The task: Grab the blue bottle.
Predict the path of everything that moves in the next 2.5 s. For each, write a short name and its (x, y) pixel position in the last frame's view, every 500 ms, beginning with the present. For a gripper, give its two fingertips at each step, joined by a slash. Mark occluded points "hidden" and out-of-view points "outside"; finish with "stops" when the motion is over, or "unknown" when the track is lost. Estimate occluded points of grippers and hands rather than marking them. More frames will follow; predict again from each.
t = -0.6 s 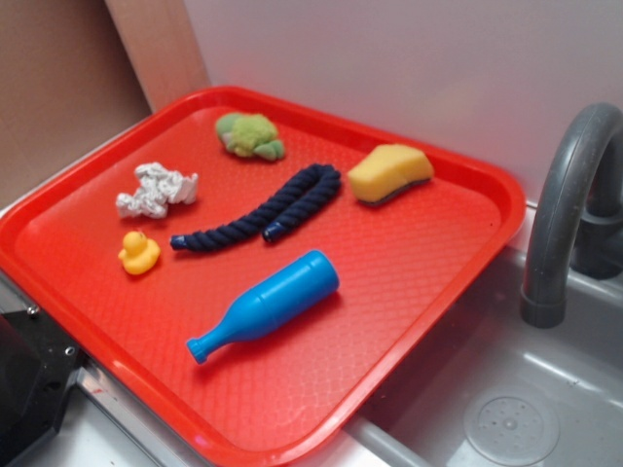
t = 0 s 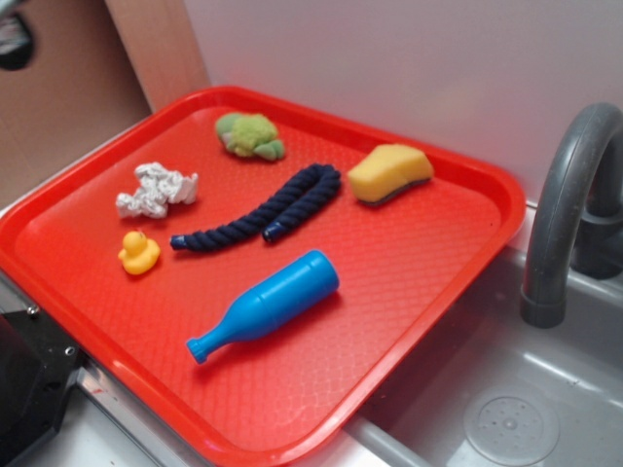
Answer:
blue plastic bottle: (270, 305) (270, 305) (270, 305) (275, 306) (258, 252) (195, 137)
black robot gripper: (0, 34)/(16, 58) (108, 122)/(179, 149) (193, 236)/(248, 282) (244, 290)/(310, 337) (243, 247)/(302, 294) (183, 131)/(243, 175)

